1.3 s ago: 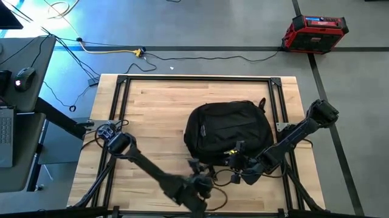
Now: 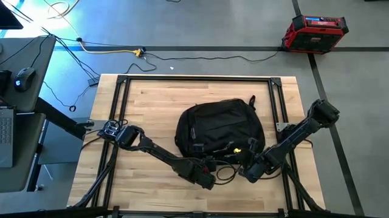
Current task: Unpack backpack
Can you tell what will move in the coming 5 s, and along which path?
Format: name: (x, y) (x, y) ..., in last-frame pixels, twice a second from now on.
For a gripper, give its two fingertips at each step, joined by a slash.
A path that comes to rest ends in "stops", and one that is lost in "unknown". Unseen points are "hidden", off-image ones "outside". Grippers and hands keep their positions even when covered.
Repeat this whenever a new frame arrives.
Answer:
black backpack: (220, 131) (214, 126) (209, 110) (204, 97) (203, 103) (204, 106) (205, 109) stops
left gripper: (204, 155)/(207, 156) (201, 149)/(203, 151) (199, 131)/(201, 132) (196, 116)/(199, 117) (192, 124)/(195, 126) (178, 128)/(180, 129) (163, 131)/(165, 133) (159, 127)/(160, 128) (154, 122)/(155, 124) (153, 120)/(153, 121) (153, 120)/(153, 121)
right gripper: (236, 157)/(238, 156) (236, 152)/(238, 150) (232, 137)/(234, 135) (227, 124)/(229, 122) (228, 129)/(230, 127) (238, 134)/(239, 132) (248, 139)/(248, 137) (246, 133)/(246, 131) (244, 127)/(244, 125) (242, 124)/(242, 122) (242, 124)/(242, 122)

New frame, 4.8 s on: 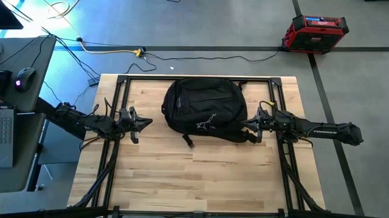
left gripper: (153, 120)/(153, 121) (153, 120)/(153, 121) (154, 117)/(154, 118) (151, 110)/(151, 111) (151, 110)/(151, 111) (154, 129)/(154, 130) (155, 129)/(155, 131) (154, 130)/(154, 132) (153, 128)/(153, 129) (154, 125)/(154, 126) (154, 125)/(154, 126)

